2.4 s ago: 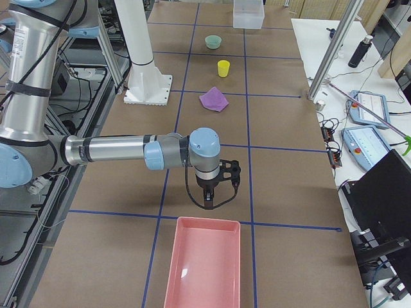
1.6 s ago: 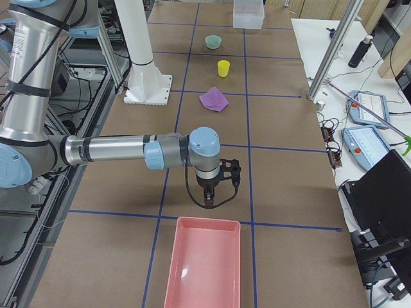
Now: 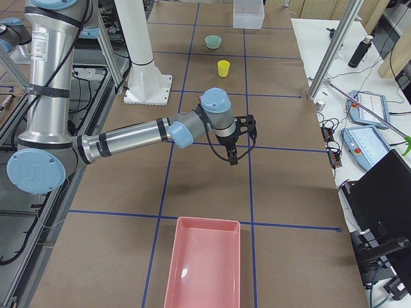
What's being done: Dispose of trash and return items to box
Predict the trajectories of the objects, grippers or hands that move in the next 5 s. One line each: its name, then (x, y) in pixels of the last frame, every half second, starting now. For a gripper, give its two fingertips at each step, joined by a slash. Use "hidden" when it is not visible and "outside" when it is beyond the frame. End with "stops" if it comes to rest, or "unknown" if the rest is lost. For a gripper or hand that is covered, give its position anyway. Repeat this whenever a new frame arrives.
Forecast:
mint green bowl: (213, 42) (213, 42) (213, 42) (213, 42) (213, 42) (216, 36) (219, 29) (224, 21) (239, 5) (243, 5) (244, 10)
robot's left gripper: outside (221, 14)/(219, 20) (217, 26)/(215, 31) (216, 33)/(214, 37) (215, 37)/(214, 39) (216, 39)/(216, 41) (216, 37)/(216, 37) (225, 16)/(225, 17) outside outside (245, 5)/(245, 5)

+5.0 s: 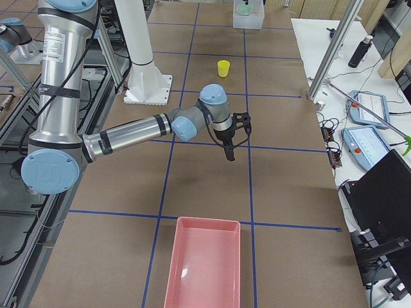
mint green bowl: (244, 10) (244, 13) (245, 17) stops
robot's left gripper: (246, 5)/(246, 5) (244, 9)/(244, 10) (245, 11)/(244, 14) outside/(247, 0) (238, 14)/(238, 20) (221, 47)/(222, 54) (218, 61)/(219, 68) (220, 60)/(221, 67) (222, 59)/(223, 66) (222, 63)/(223, 68) (224, 63)/(224, 63)

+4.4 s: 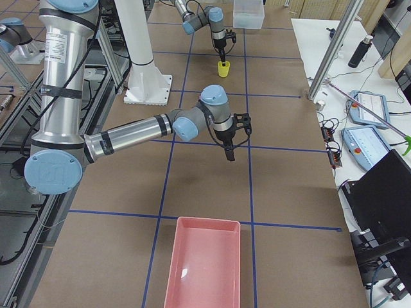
yellow cup: (223, 69) (223, 68) (232, 48) (243, 24) (253, 1) (249, 4) (246, 5) (242, 7) stops
robot's left gripper: (222, 62)/(223, 68) (223, 65)/(223, 65) (232, 47)/(232, 47) (246, 16)/(246, 16) outside (250, 0)/(250, 1) (244, 3)/(244, 4) (242, 4)/(242, 5) (242, 2)/(241, 6) outside outside
robot's right gripper: (230, 143)/(233, 160) (230, 144)/(232, 160) (230, 143)/(232, 160) (230, 144)/(232, 160) (230, 144)/(232, 160) (230, 144)/(233, 160) (230, 144)/(233, 160) (230, 144)/(233, 160) (231, 144)/(233, 159) (232, 142)/(235, 157) (231, 132)/(233, 148)

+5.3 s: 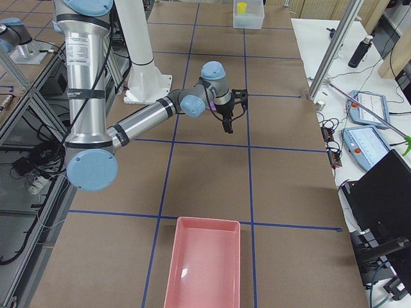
purple cloth: (214, 99) (214, 99) (214, 99) (214, 99) (217, 101) (226, 107) (236, 112) (244, 123) (241, 159) (224, 204) (216, 233)
robot's right gripper: (231, 119)/(231, 134) (226, 90)/(224, 102) (220, 80)/(217, 90) (216, 86)/(213, 93) (214, 89)/(212, 93) (217, 89)/(216, 89) (230, 91)/(230, 91) (247, 114)/(247, 114) (241, 155)/(241, 155) (225, 203)/(225, 204) (209, 241)/(209, 242)

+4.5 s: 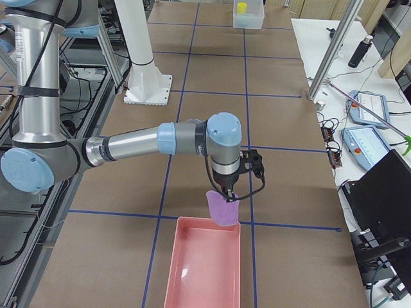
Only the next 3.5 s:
purple cloth: (223, 208) (216, 235) (212, 253) (215, 250) stops
robot's right gripper: (223, 207)/(223, 208) (208, 243)/(209, 244) (219, 228)/(220, 237) (222, 198)/(222, 221) (210, 208)/(209, 232) (203, 210)/(202, 234) (203, 206)/(202, 230) (204, 204)/(203, 227)

